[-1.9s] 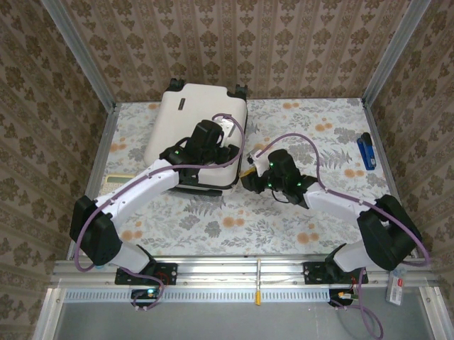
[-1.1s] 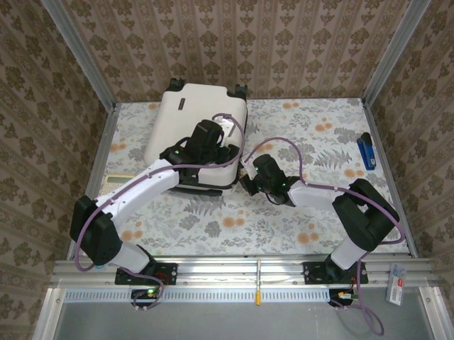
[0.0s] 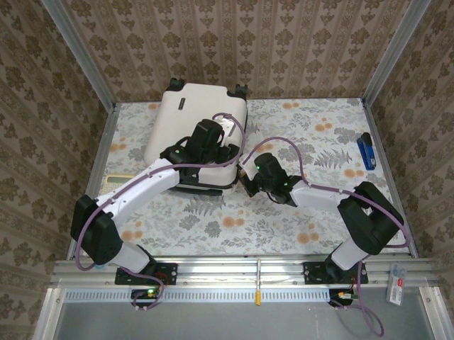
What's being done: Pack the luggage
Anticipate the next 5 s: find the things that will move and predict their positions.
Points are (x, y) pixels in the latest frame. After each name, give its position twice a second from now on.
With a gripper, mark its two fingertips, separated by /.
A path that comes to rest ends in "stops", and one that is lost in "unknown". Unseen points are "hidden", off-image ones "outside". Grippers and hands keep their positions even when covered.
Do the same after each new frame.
robot's right gripper: (241, 177)/(241, 177) (241, 187)/(243, 185) (237, 186)/(247, 176) (239, 178)/(245, 171) (242, 174)/(242, 174) (241, 177)/(243, 174) (240, 181)/(245, 175) (239, 179)/(244, 174) (238, 176)/(243, 171) stops

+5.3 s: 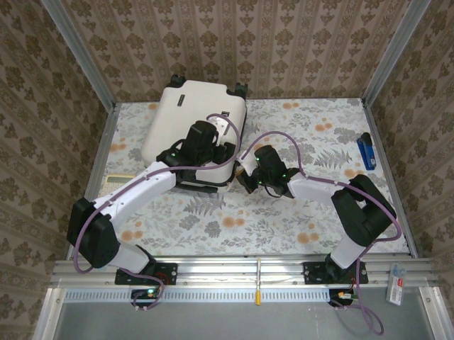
robot's right gripper: (237, 176)/(237, 176) (232, 184)/(232, 183) (238, 180)/(243, 175) (234, 179)/(238, 175) (233, 177)/(235, 175) (233, 173)/(236, 169) (232, 175)/(234, 173) (229, 181)/(231, 178) (230, 180)/(231, 179) stops

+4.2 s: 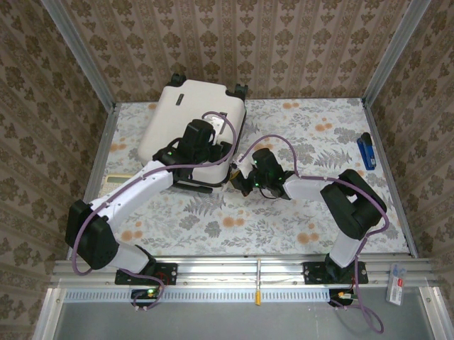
white hard-shell suitcase: (195, 135) (195, 135) (194, 135) (195, 136) (196, 138) (195, 142) (200, 145) (211, 147) (222, 144) (233, 137) (239, 132)
robot's left gripper: (212, 142)/(227, 148) (212, 142)/(227, 148) (212, 142)/(227, 147) (211, 143)/(226, 148) (214, 143)/(228, 147) (193, 148)/(210, 152) (161, 169)/(178, 168) (162, 164)/(176, 160) (171, 160)/(184, 155) (175, 146)/(189, 141) (186, 134)/(200, 131)
robot's right gripper: (230, 179)/(230, 179) (230, 180)/(230, 180) (229, 182)/(229, 182) (226, 186)/(226, 185) (221, 194)/(222, 194) (219, 194)/(220, 194) (216, 198)/(216, 198) (207, 206)/(207, 206) (203, 214)/(203, 213) (196, 202)/(196, 202) (193, 178)/(199, 172)

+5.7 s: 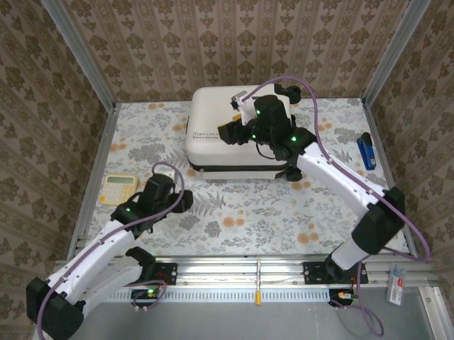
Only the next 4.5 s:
robot's left gripper: (173, 195)/(188, 195) (188, 195)/(203, 197) (192, 179)/(205, 183) (193, 175)/(203, 177) (201, 172)/(202, 172) (193, 172)/(194, 172) (170, 169)/(189, 168) (128, 146)/(157, 141) (126, 171)/(151, 168) (132, 165)/(156, 163)
robot's right gripper: (219, 128)/(233, 120) (220, 125)/(232, 119) (219, 123)/(230, 117) (219, 122)/(230, 117) (220, 122)/(230, 117) (224, 121)/(230, 118) (226, 124)/(236, 119) (290, 116)/(319, 116) (319, 158)/(347, 161) (308, 162)/(333, 164)

